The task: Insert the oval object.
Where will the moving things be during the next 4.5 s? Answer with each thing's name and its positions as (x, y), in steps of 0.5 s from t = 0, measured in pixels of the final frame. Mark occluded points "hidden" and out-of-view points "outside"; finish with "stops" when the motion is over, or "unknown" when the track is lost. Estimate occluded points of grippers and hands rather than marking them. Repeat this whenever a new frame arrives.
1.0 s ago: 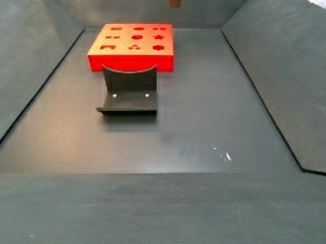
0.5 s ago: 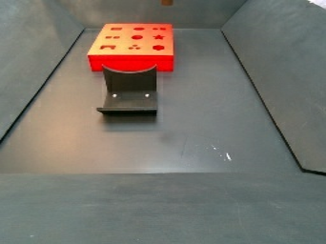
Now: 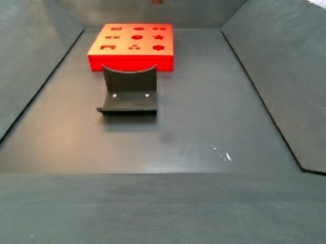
brown oval peg: (157, 2) (152, 2) (145, 4) (140, 7) (137, 12) (137, 14) (140, 15) (141, 15) (140, 15) (138, 14)

